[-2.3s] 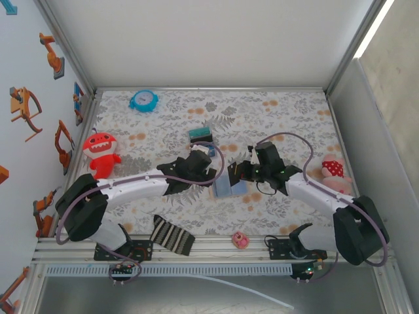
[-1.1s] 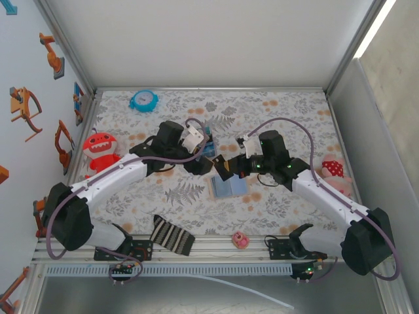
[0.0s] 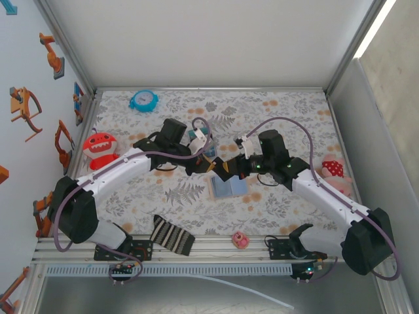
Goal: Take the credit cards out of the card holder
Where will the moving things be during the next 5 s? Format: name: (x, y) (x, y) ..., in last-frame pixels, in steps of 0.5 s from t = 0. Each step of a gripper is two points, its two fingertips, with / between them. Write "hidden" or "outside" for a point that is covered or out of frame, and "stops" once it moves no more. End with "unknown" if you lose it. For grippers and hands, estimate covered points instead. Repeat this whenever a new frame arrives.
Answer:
black credit card: (222, 169) (217, 162) (202, 148) (204, 149) (205, 149) (208, 152) (209, 160) (209, 161) (204, 150) (199, 139) (201, 138)
robot's left gripper: (213, 166)/(214, 166) (207, 162)/(207, 163) (192, 153)/(192, 154) (196, 148)/(196, 149) (193, 148)/(198, 153) (192, 137)/(201, 149) (203, 146)/(207, 155) (208, 155)/(208, 155) (200, 144)/(200, 145) (198, 133)/(198, 133) (200, 133)/(200, 133)
robot's right gripper: (224, 164)/(224, 164) (220, 158)/(227, 153) (214, 149)/(219, 145) (211, 145)/(213, 141) (211, 144)/(211, 144) (213, 150)/(213, 150) (213, 157)/(213, 157) (213, 158)/(213, 158) (219, 156)/(228, 150) (229, 152)/(250, 148) (235, 151)/(257, 148)

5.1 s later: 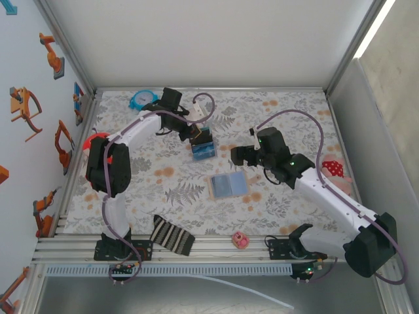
robot's left gripper: (201, 132)/(201, 132) (202, 134)/(202, 134) (202, 132)/(203, 135) (197, 128)/(201, 135) (168, 127)/(188, 135) (143, 138)/(166, 137) (136, 145)/(159, 141) (136, 145)/(159, 141) (136, 144)/(159, 140) stops
robot's right gripper: (235, 151)/(258, 148) (236, 151)/(260, 149) (236, 156)/(254, 154) (228, 167)/(240, 164) (220, 181)/(231, 176) (213, 190)/(226, 184) (214, 191)/(225, 186) (214, 189)/(221, 186) (215, 188)/(218, 187) (215, 186)/(218, 186) (219, 185)/(224, 183)

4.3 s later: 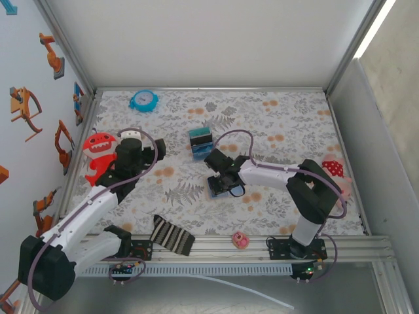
robot's left gripper: (135, 143)/(158, 139) (134, 142)/(157, 137) (134, 142)/(157, 138) (134, 143)/(157, 138) (135, 143)/(158, 139) (135, 144)/(158, 139) (136, 144)/(159, 139) (136, 142)/(159, 138) (142, 143)/(165, 140) (148, 142)/(171, 141) (155, 148)/(178, 149)
robot's right gripper: (214, 188)/(217, 187) (217, 185)/(221, 184) (218, 185)/(222, 183) (211, 186)/(217, 185) (208, 193)/(218, 188) (210, 195)/(220, 191) (215, 193)/(219, 191) (219, 187)/(219, 186) (225, 185)/(227, 184) (236, 186)/(237, 185) (240, 181)/(245, 180)

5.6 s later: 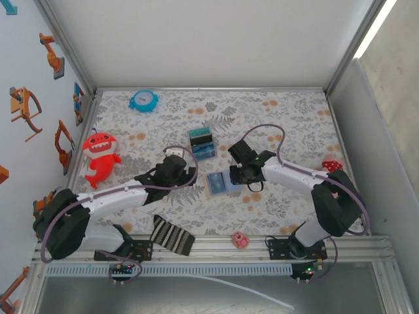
robot's left gripper: (171, 166)/(193, 168) (186, 172)/(207, 177) stops
robot's right gripper: (234, 178)/(238, 178) (225, 178)/(229, 179) (224, 180)/(228, 181) (225, 181)/(228, 182) (224, 181)/(226, 182) (224, 179)/(225, 180) (224, 180)/(226, 181) (223, 181)/(225, 182) (222, 181)/(224, 182) (223, 179)/(223, 179) (227, 179)/(227, 179)

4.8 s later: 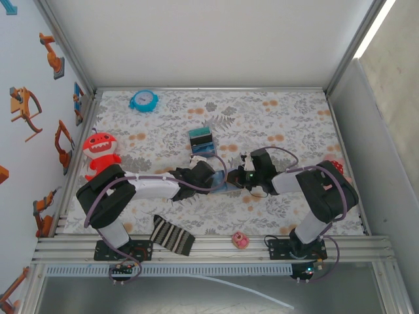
blue credit card: (219, 181) (223, 181) (224, 181) (226, 181) (227, 180) (232, 177) (235, 172) (227, 170) (223, 172) stops
robot's left gripper: (186, 173)/(207, 179) (186, 173)/(207, 179) (192, 166)/(212, 174) (200, 166)/(219, 176) (200, 167)/(219, 176) (199, 167)/(218, 176) (193, 150)/(215, 158) (200, 147)/(216, 163) (212, 158)/(217, 168) (216, 168)/(217, 171) (216, 172)/(216, 172)
robot's right gripper: (225, 179)/(225, 179) (230, 180)/(230, 180) (232, 180)/(232, 180) (231, 178)/(231, 178) (225, 175)/(227, 176) (234, 173)/(234, 173) (239, 169)/(239, 169) (227, 165)/(227, 165) (222, 169)/(222, 169) stops

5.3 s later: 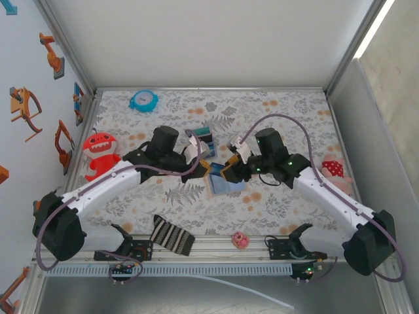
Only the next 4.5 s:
blue credit card: (219, 171) (215, 163) (212, 155) (211, 154) (215, 159) (217, 162) (215, 160) (212, 153) (206, 145) (205, 144)
robot's left gripper: (211, 169)/(211, 169) (201, 157)/(202, 157) (202, 156)/(202, 157) (201, 154)/(204, 161) (203, 138)/(209, 153) (212, 150)/(215, 164) (216, 160)/(217, 163) (209, 150)/(210, 150) (208, 145)/(208, 145) (207, 145)/(207, 146)
robot's right gripper: (221, 172)/(226, 165) (216, 164)/(220, 157) (215, 158)/(215, 156) (217, 159)/(217, 159) (219, 165)/(219, 165) (219, 166)/(219, 166) (219, 165)/(219, 165) (222, 164)/(228, 157) (233, 153)/(244, 149) (241, 151)/(253, 149)

